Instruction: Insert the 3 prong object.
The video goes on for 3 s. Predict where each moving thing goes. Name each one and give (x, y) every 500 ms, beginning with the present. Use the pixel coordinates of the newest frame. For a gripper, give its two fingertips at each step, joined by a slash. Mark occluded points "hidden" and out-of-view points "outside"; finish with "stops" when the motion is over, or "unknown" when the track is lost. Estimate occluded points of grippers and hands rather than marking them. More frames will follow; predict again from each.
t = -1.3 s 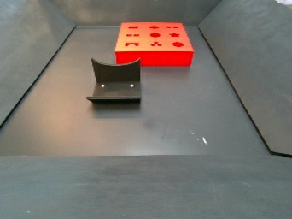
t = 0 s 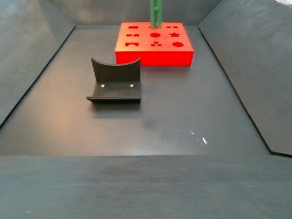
green three-prong peg: (156, 8) (150, 10) (148, 10) (155, 10) (157, 15) (157, 20) (155, 25)
robot gripper: outside outside outside outside (153, 0)/(167, 1) (151, 5)/(165, 7) (148, 12)/(162, 18)

